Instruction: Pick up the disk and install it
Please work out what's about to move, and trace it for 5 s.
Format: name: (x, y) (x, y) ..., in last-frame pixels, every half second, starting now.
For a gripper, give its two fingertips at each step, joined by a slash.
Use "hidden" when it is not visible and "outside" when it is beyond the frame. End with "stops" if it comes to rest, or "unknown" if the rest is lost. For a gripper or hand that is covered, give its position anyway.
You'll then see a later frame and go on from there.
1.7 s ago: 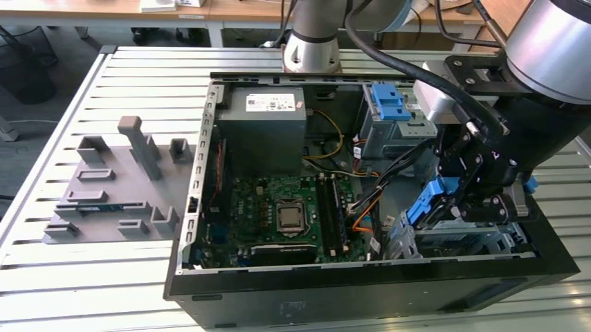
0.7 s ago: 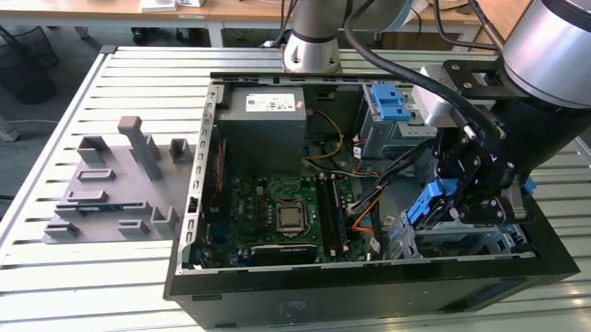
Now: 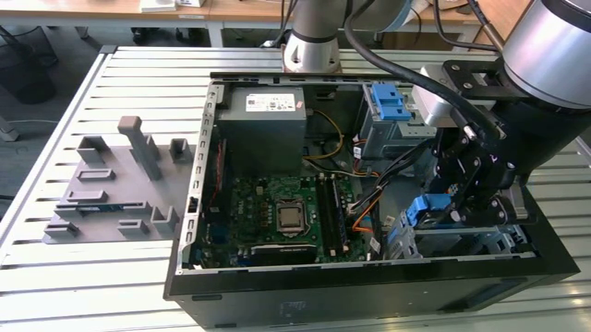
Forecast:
gripper: (436, 194)/(447, 220) (436, 194)/(447, 220) (436, 195)/(446, 220) (439, 202)/(443, 213) (441, 207)/(441, 208) (441, 207)/(441, 208) (441, 207)/(441, 208) (442, 207)/(442, 208) (449, 207)/(449, 207) (456, 206)/(457, 207) (461, 206)/(461, 206)

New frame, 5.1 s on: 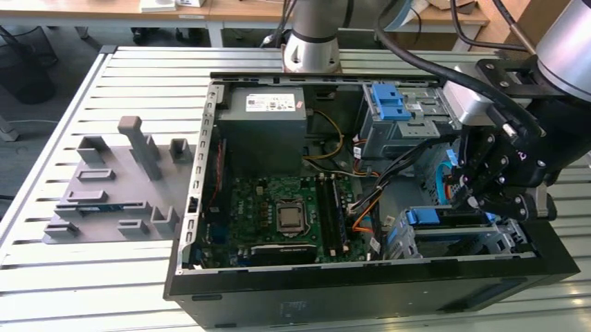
gripper: (462, 205)/(462, 206) (465, 204)/(465, 204) (472, 203)/(472, 203) (478, 200)/(478, 201) (477, 195)/(477, 195) (476, 191)/(476, 192) (475, 189)/(475, 189) (475, 186)/(475, 187) (475, 186)/(475, 187) (474, 183)/(477, 190) (472, 181)/(477, 192)

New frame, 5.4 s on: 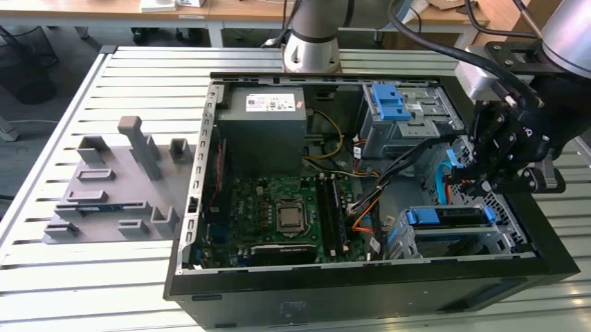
gripper: (471, 178)/(477, 193) (469, 177)/(475, 192) (468, 178)/(474, 192) (468, 179)/(474, 193) (468, 179)/(474, 193) (470, 184)/(472, 188) (470, 185)/(472, 189) (472, 188)/(474, 192) (473, 192)/(475, 196) stops

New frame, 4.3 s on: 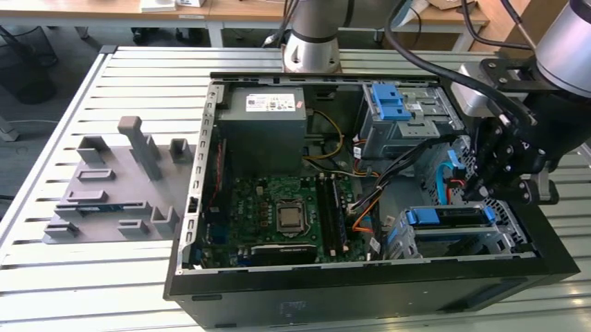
gripper: (473, 192)/(475, 196) (470, 193)/(472, 198) (470, 196)/(472, 200) (469, 198)/(471, 203) (469, 199)/(471, 203) (470, 201)/(472, 205) (470, 202)/(472, 206) stops

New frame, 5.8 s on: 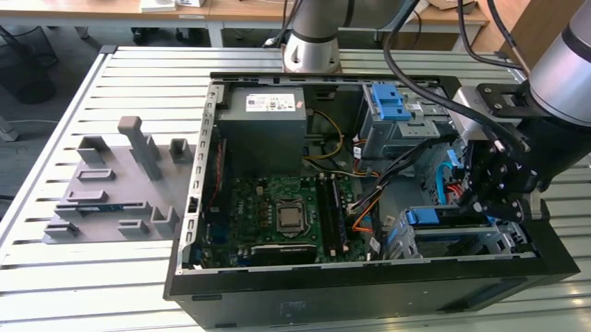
gripper: (467, 206)/(469, 211) (467, 203)/(471, 212) (470, 200)/(474, 209) (472, 204)/(472, 204) (472, 204)/(472, 204) (472, 204)/(472, 204) (472, 204)/(473, 204) (474, 201)/(475, 202) (477, 198)/(478, 199) (480, 195)/(481, 195) (481, 195)/(481, 195)

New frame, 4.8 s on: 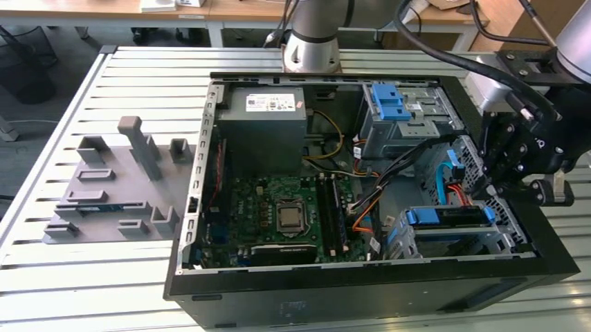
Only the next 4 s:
gripper: (481, 195)/(481, 195) (478, 195)/(478, 195) (470, 195)/(470, 196) (465, 195)/(465, 195) (468, 190)/(468, 190) (471, 185)/(472, 185) (470, 183)/(470, 183) (468, 181)/(468, 181) (467, 177)/(467, 177)

